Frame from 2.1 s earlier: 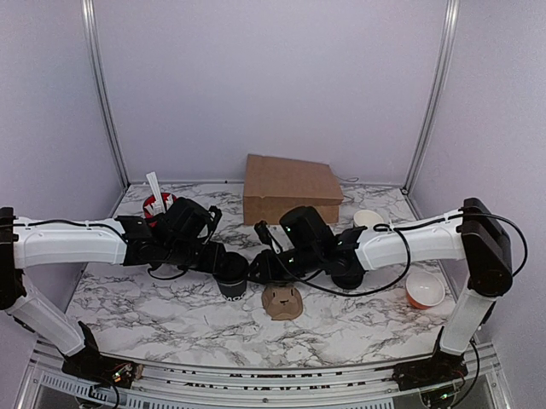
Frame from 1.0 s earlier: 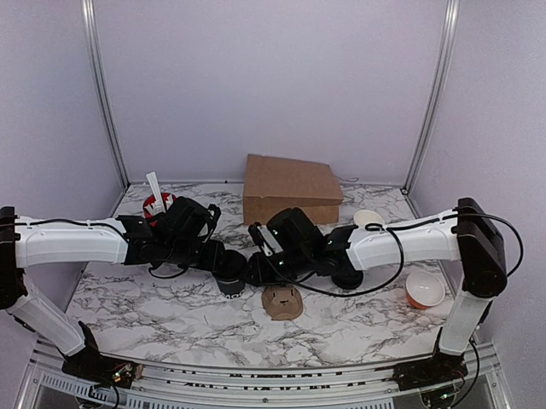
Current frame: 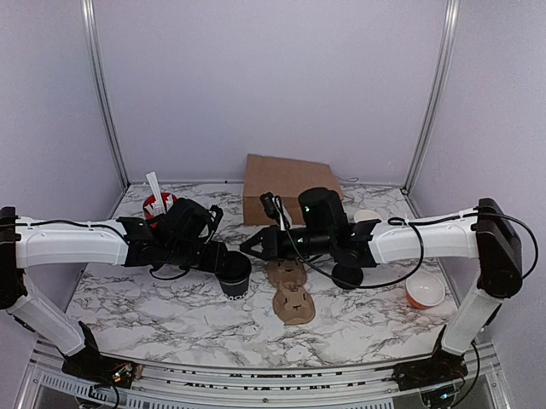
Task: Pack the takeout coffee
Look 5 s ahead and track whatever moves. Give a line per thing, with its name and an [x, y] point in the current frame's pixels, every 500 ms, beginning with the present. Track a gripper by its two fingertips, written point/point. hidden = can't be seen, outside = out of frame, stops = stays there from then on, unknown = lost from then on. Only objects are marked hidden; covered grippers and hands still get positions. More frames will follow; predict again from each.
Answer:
robot's left gripper: [218, 259]/[230, 261] [218, 259]/[231, 261] [218, 259]/[230, 261] [215, 260]/[228, 262] [206, 245]/[217, 246] [221, 256]/[221, 256] [226, 266]/[226, 266] [220, 247]/[220, 247] [225, 268]/[225, 268] [212, 266]/[213, 266] [207, 273]/[214, 273]
robot's right gripper: [241, 249]/[244, 249] [238, 269]/[238, 269] [234, 255]/[235, 255] [234, 264]/[234, 264] [231, 264]/[232, 264] stops

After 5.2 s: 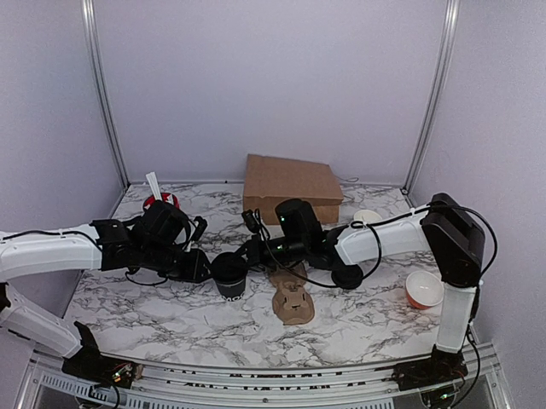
black lidded coffee cup: [229, 276] [232, 272] [235, 270] [235, 270] [236, 269] [237, 267] [238, 266] stops
robot's left gripper: [207, 273]/[214, 274] [210, 273]/[217, 274] [210, 270]/[217, 271] [207, 271]/[213, 272] [207, 262]/[213, 262] [209, 261]/[216, 261] [212, 263]/[218, 263] [213, 259]/[219, 259] [214, 257]/[220, 257] [216, 257]/[222, 256] [216, 253]/[221, 253]
robot's right gripper: [229, 263]/[229, 263] [228, 263]/[228, 263] [227, 264]/[227, 264] [225, 265]/[226, 265] [228, 258]/[229, 258] [231, 255]/[233, 255] [232, 255]/[233, 256] [231, 255]/[233, 256] [231, 255]/[233, 255] [231, 255]/[232, 256] [232, 247]/[235, 248]

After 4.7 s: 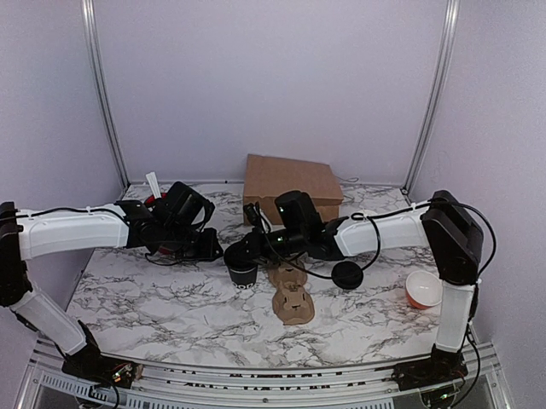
black lidded coffee cup: [241, 265] [242, 265] [242, 265] [243, 265] [243, 265] [243, 265] [243, 265] [243, 265] [243, 265] [243, 264] [225, 268]
robot's left gripper: [216, 254]/[222, 254] [217, 250]/[222, 250] [240, 236]/[240, 236] [242, 232]/[242, 232] [235, 250]/[235, 250] [230, 244]/[230, 244] [226, 234]/[247, 233] [227, 244]/[257, 251] [229, 248]/[258, 257] [230, 251]/[257, 259] [223, 250]/[249, 258]
robot's right gripper: [231, 254]/[232, 255] [237, 238]/[241, 239] [251, 246]/[255, 247] [244, 248]/[246, 249] [246, 253]/[247, 253] [245, 249]/[246, 250] [263, 209]/[285, 212] [293, 205]/[323, 207] [294, 206]/[325, 207] stops

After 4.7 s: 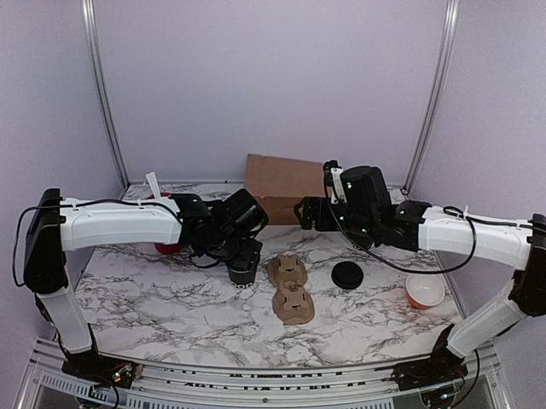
black lidded coffee cup: [242, 263] [211, 272] [159, 270] [128, 265] stops
brown paper bag: [291, 191] [291, 191] [291, 191] [291, 191] [291, 191] [291, 191] [291, 191] [291, 191] [289, 191] [273, 188] [265, 169]
robot's left gripper: [229, 250]/[254, 259] [198, 255]/[224, 261] [135, 259]/[160, 257] [110, 257]/[134, 252] [102, 252]/[135, 244] [104, 217]/[137, 208] [147, 200]/[176, 197] [153, 195]/[181, 192] [163, 196]/[191, 192] [168, 200]/[197, 192] [162, 211]/[190, 201]
robot's right gripper: [296, 208]/[327, 209] [296, 206]/[327, 205] [290, 206]/[321, 204] [290, 206]/[321, 203] [292, 204]/[324, 201] [344, 179]/[367, 189] [334, 174]/[351, 184] [330, 179]/[345, 189] [325, 184]/[337, 194] [313, 176]/[316, 178] [295, 142]/[295, 142]

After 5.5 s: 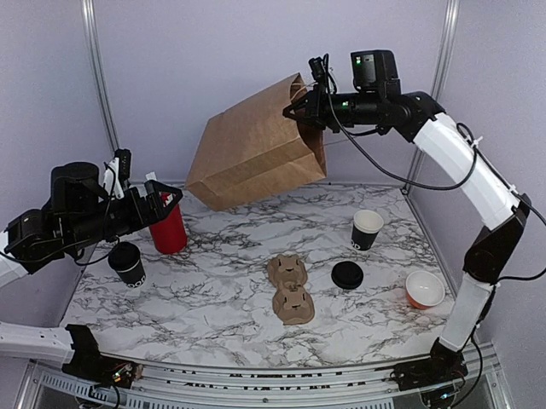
brown paper bag: [257, 147] [243, 171] [227, 197] [212, 224] [213, 223] [213, 223] [212, 222] [207, 216] [207, 215] [210, 214] [215, 212]
robot's left gripper: [154, 207]/[181, 194] [162, 223]/[190, 209] [165, 238]/[199, 230] [144, 227]/[177, 215] [146, 243]/[171, 234] [190, 304]/[218, 304] [190, 295]/[218, 285] [180, 286]/[209, 274] [188, 296]/[216, 288] [202, 300]/[230, 291] [214, 307]/[239, 293]
robot's right gripper: [284, 114]/[284, 115] [283, 177]/[283, 177] [234, 201]/[237, 202] [187, 188]/[208, 189] [203, 177]/[228, 172] [281, 266]/[309, 260] [303, 289]/[330, 287] [284, 296]/[313, 292] [280, 305]/[312, 298] [279, 307]/[304, 302] [279, 312]/[297, 309]

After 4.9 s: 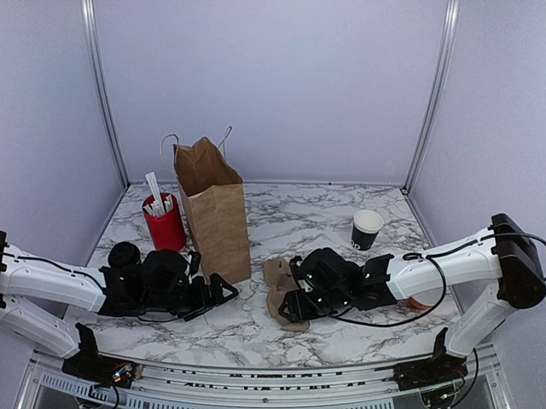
brown pulp cup carrier: [286, 294] [276, 298] [271, 299] [270, 300] [270, 302] [268, 303] [263, 304] [260, 306] [266, 307] stops
brown paper bag: [214, 212] [220, 209] [222, 208] [223, 207] [224, 206] [225, 205] stops
robot's left gripper: [212, 306]/[237, 293] [233, 309]/[253, 295] [239, 302]/[252, 293] [244, 295]/[253, 288] [250, 286]/[253, 283] [253, 285]/[253, 285] [257, 277]/[257, 277] [253, 284]/[253, 284] [274, 287]/[274, 287] [283, 297]/[289, 302] [267, 303]/[279, 310]
robot's right gripper: [280, 311]/[299, 308] [272, 316]/[289, 314] [268, 316]/[284, 314] [267, 317]/[283, 316] [267, 318]/[283, 316] [264, 316]/[288, 314] [284, 281]/[308, 281] [309, 260]/[334, 263] [322, 240]/[348, 244] [326, 242]/[352, 245] [326, 252]/[353, 254]

